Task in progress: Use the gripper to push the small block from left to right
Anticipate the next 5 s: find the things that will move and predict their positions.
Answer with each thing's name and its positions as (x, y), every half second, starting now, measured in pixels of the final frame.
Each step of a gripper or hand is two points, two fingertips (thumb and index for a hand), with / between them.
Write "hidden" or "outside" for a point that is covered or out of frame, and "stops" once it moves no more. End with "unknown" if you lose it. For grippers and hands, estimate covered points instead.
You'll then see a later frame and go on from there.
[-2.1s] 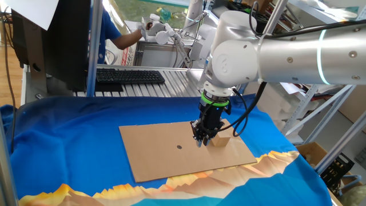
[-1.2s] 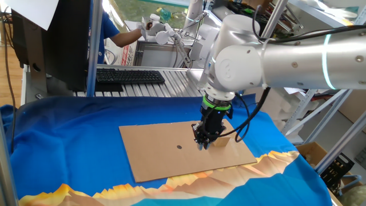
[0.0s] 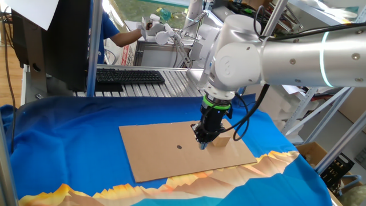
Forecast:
gripper: (201, 149)/(204, 149) (205, 148)/(208, 148) (211, 138)/(213, 138) (214, 134)/(216, 134) (214, 133)/(216, 133) (214, 133)/(216, 133) (219, 130)/(222, 130) (226, 127)/(228, 127) (239, 127)/(241, 127) (247, 127)/(249, 127) (247, 127)/(249, 128)
hand: (148, 27)/(152, 23) (152, 27)/(156, 23) (157, 24)/(161, 20) (155, 22)/(159, 18) (134, 15)/(138, 10) (131, 17)/(135, 12) (138, 17)/(142, 12) (145, 16)/(149, 12) (155, 18)/(159, 14) (160, 19)/(164, 15) (160, 19)/(164, 15)

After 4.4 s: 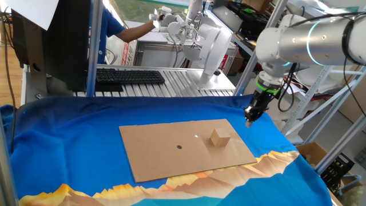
gripper: (246, 126)/(249, 127) (247, 127)/(249, 128) (247, 127)/(249, 128) (246, 127)/(249, 128) (246, 127)/(249, 128) (246, 127)/(249, 128) (246, 127)/(249, 128) (246, 127)/(249, 128) (243, 118)/(246, 119) (241, 117)/(244, 117) (239, 118)/(241, 118)
hand: (160, 19)/(164, 15) (160, 19)/(164, 15) (160, 19)/(164, 15) (158, 19)/(162, 15) (157, 18)/(161, 14) (155, 20)/(159, 16) (152, 25)/(156, 20) (152, 24)/(156, 20) (151, 19)/(155, 15) (152, 20)/(156, 16) (151, 23)/(155, 19)

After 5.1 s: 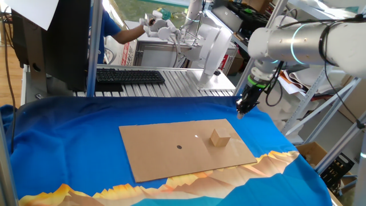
gripper: (238, 118)/(240, 118) (236, 126)/(238, 126) (234, 129)/(236, 129) (234, 129)/(236, 130) (234, 129)/(236, 130) (234, 129)/(236, 130) (234, 129)/(236, 130) (231, 133)/(233, 134) (230, 134)/(232, 135) stops
hand: (151, 23)/(155, 19) (149, 30)/(153, 26) (149, 31)/(153, 27) (150, 24)/(154, 20) (152, 10)/(156, 6) (153, 4)/(157, 1) (153, 4)/(157, 1) (153, 8)/(157, 4) (153, 10)/(157, 6) stops

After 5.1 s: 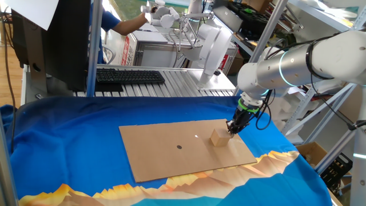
small wooden block: (220, 137) (220, 137) (220, 137) (220, 137) (218, 138) (217, 138) (216, 139) (214, 139) (213, 140) (212, 140) (210, 141)
gripper: (229, 137)/(232, 138) (229, 137)/(231, 137) (227, 136)/(230, 137) (226, 136)/(228, 137) (224, 137)/(227, 137) (224, 137)/(226, 137) (222, 137)/(225, 138) (221, 138)/(224, 138) (220, 138)/(222, 139) (218, 139)/(221, 140) (216, 140)/(219, 140)
hand: (152, 11)/(156, 7) (152, 11)/(156, 7) (151, 11)/(155, 7) (150, 11)/(154, 7) (148, 11)/(152, 7) (147, 11)/(151, 7) (146, 11)/(150, 7) (145, 11)/(149, 7) (144, 11)/(148, 7) (142, 11)/(146, 7) (140, 12)/(144, 8)

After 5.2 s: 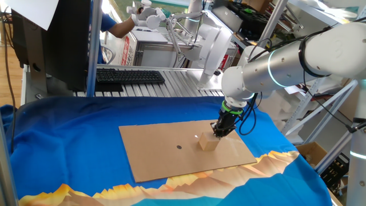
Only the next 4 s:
hand: (139, 12)/(143, 8) (137, 13)/(141, 9) (135, 13)/(139, 9) (134, 14)/(138, 10) (134, 14)/(138, 10) (135, 13)/(139, 9) (137, 11)/(141, 7) (141, 7)/(145, 3) (144, 5)/(148, 1)

